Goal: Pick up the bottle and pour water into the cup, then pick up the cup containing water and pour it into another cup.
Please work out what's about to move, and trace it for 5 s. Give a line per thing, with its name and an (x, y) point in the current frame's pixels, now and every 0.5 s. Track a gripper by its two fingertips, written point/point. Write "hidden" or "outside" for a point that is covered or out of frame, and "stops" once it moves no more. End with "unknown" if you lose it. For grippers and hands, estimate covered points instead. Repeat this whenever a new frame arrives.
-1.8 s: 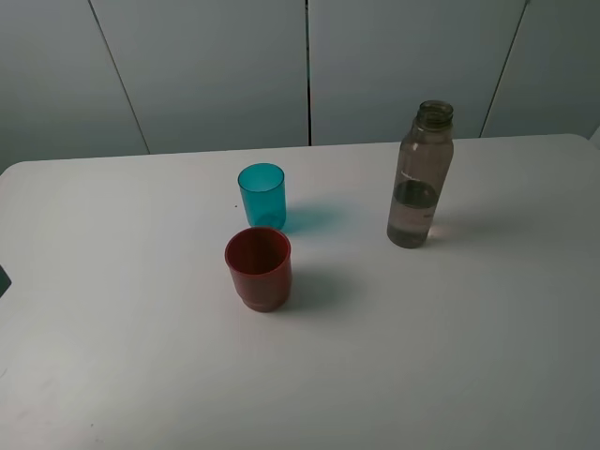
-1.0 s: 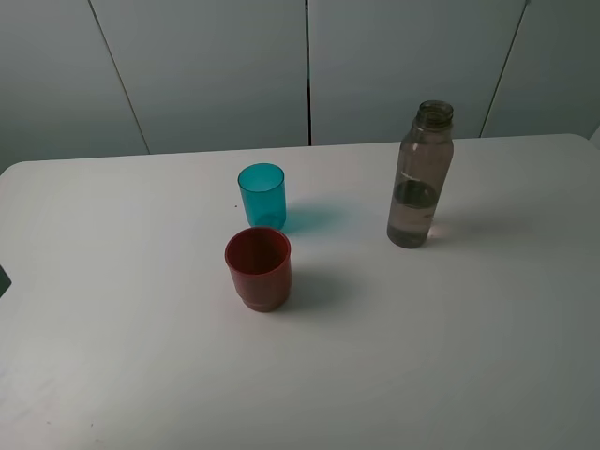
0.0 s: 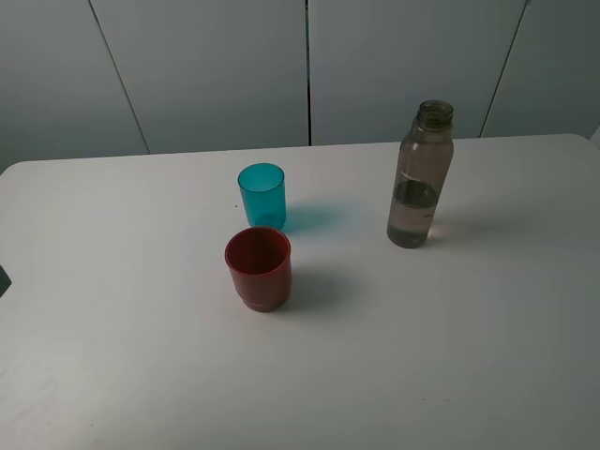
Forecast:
right gripper: outside outside outside (519, 164)/(591, 160) (453, 179)/(528, 172) (422, 185)/(493, 174) (396, 193)/(461, 177) (385, 189)/(443, 171) (378, 177)/(430, 161) (377, 175)/(420, 162) (377, 176)/(417, 163)

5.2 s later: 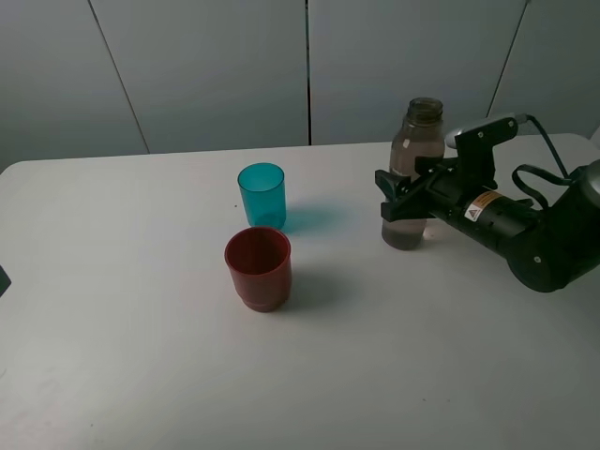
smoky transparent bottle: (412, 176) (423, 145) (388, 121) (353, 139) (338, 146) (329, 139) (339, 134) (334, 131) (329, 127) (327, 121) (329, 110)
right gripper: (377, 176)/(416, 163) (384, 156)/(425, 132) (354, 142)/(389, 103) (327, 163)/(349, 117) (316, 170)/(331, 123) (312, 163)/(321, 118) (329, 159)/(331, 114) (325, 157)/(325, 112) (322, 154)/(318, 109) (322, 149)/(315, 104) (326, 139)/(316, 95)

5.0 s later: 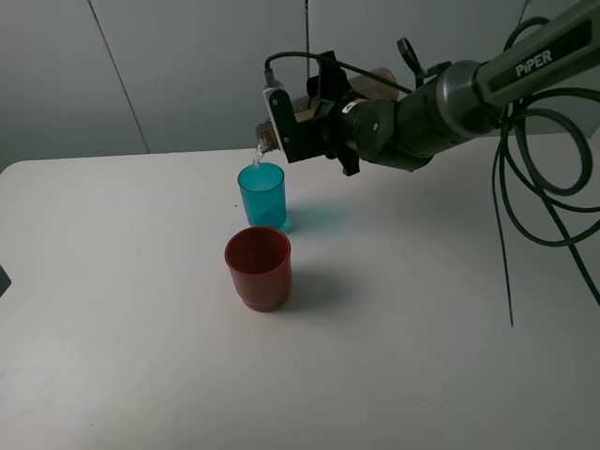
smoky transparent bottle: (329, 111) (330, 107) (334, 99) (340, 108) (338, 102) (335, 96) (329, 87) (323, 82) (321, 83) (338, 83) (367, 90)
right gripper: (326, 139)/(316, 95) (327, 137)/(316, 92) (331, 128)/(319, 84) (339, 137)/(321, 94) (338, 132)/(320, 90) (336, 126)/(315, 84) (331, 117)/(308, 75) (326, 112)/(299, 71) (324, 111)/(296, 71) (323, 104)/(329, 72) (332, 102)/(375, 80)

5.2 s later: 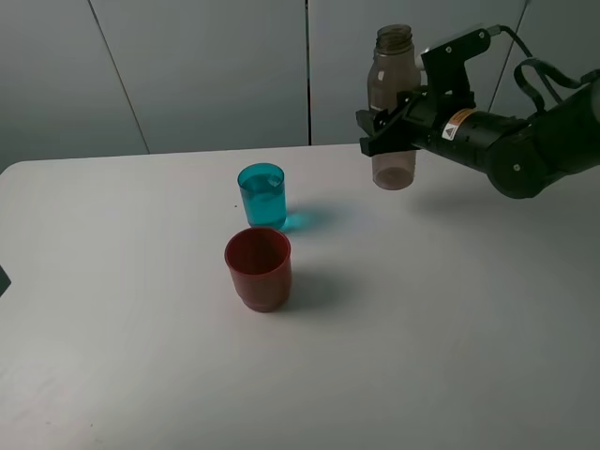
smoky transparent bottle: (394, 109) (405, 109) (402, 142) (405, 142) stops
right gripper: (358, 116)/(399, 98) (368, 110)/(409, 99) (369, 143)/(409, 132) (366, 136)/(415, 121) (363, 129)/(422, 111) (363, 62)/(429, 33) (290, 101)/(341, 52) (267, 169)/(306, 119) (270, 184)/(304, 132) (275, 196)/(303, 143) (274, 206)/(298, 152)

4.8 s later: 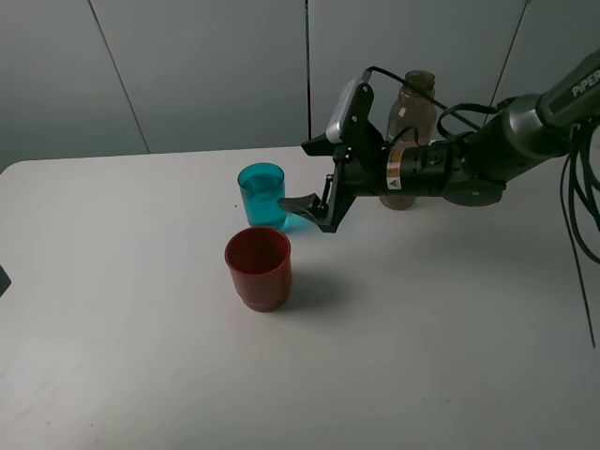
teal translucent cup: (262, 196) (262, 196) (262, 196) (262, 196) (262, 196) (257, 193) (258, 190) (259, 182) (270, 166) (304, 128) (308, 147)
right gripper: (277, 202)/(302, 146) (270, 211)/(293, 158) (263, 221)/(285, 170) (251, 216)/(271, 165) (234, 223)/(256, 171) (231, 211)/(251, 172) (232, 206)/(251, 170) (234, 198)/(253, 161) (243, 183)/(264, 144) (272, 145)/(298, 105) (280, 172)/(303, 127)

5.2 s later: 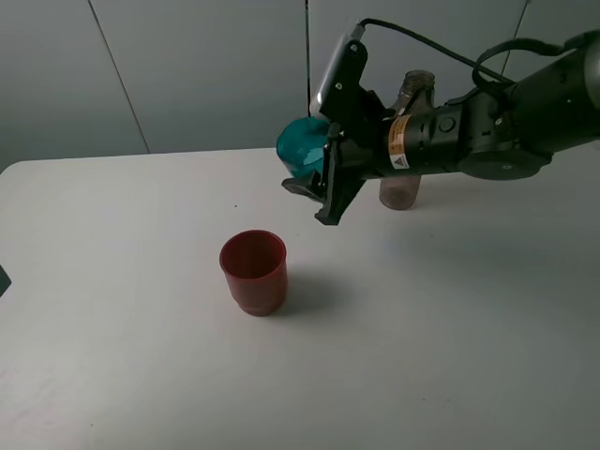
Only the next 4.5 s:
teal translucent cup: (308, 157) (294, 170) (286, 180) (281, 185) (279, 174) (277, 174) (275, 179) (274, 181) (266, 178) (266, 175)
right gripper: (282, 184)/(304, 137) (272, 202)/(289, 150) (267, 214)/(279, 159) (264, 222)/(272, 165) (265, 210)/(270, 152) (266, 209)/(267, 151) (266, 215)/(262, 157) (268, 217)/(258, 159) (263, 216)/(248, 158) (266, 211)/(246, 155)

